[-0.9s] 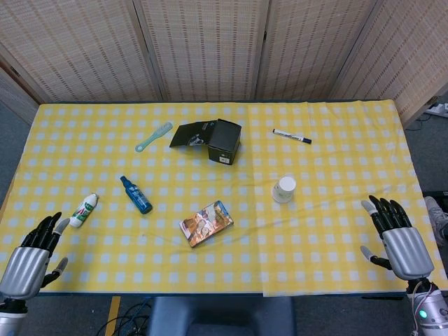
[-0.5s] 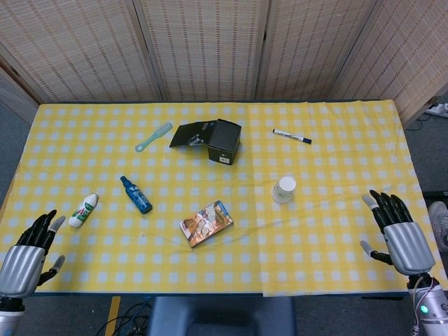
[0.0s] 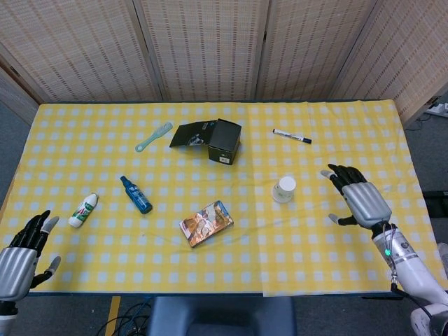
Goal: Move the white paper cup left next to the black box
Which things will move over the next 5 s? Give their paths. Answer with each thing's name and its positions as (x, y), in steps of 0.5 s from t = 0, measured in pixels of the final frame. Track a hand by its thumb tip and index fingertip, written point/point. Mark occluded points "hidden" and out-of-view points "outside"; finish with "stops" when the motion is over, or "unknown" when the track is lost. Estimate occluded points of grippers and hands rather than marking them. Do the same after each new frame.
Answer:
white paper cup: (284, 189) (284, 189) (284, 189) (284, 189) (284, 189) (285, 187) (280, 184) (258, 184) (243, 192) stops
left robot hand: (59, 258)/(58, 218) (50, 257)/(46, 216) (50, 256)/(47, 216) (49, 256)/(46, 215) (51, 256)/(47, 215) (52, 256)/(49, 216) (54, 257)/(51, 217) (50, 259)/(46, 219) (43, 262)/(36, 220) (46, 261)/(38, 220) (55, 260)/(53, 220)
right robot hand: (330, 216)/(322, 171) (290, 194)/(281, 157) (288, 198)/(280, 165) (287, 199)/(279, 171) (288, 197)/(282, 173) (288, 195)/(283, 173) (284, 192)/(278, 171) (264, 194)/(256, 171) (244, 200)/(239, 178) (246, 201)/(236, 162) (273, 204)/(258, 158)

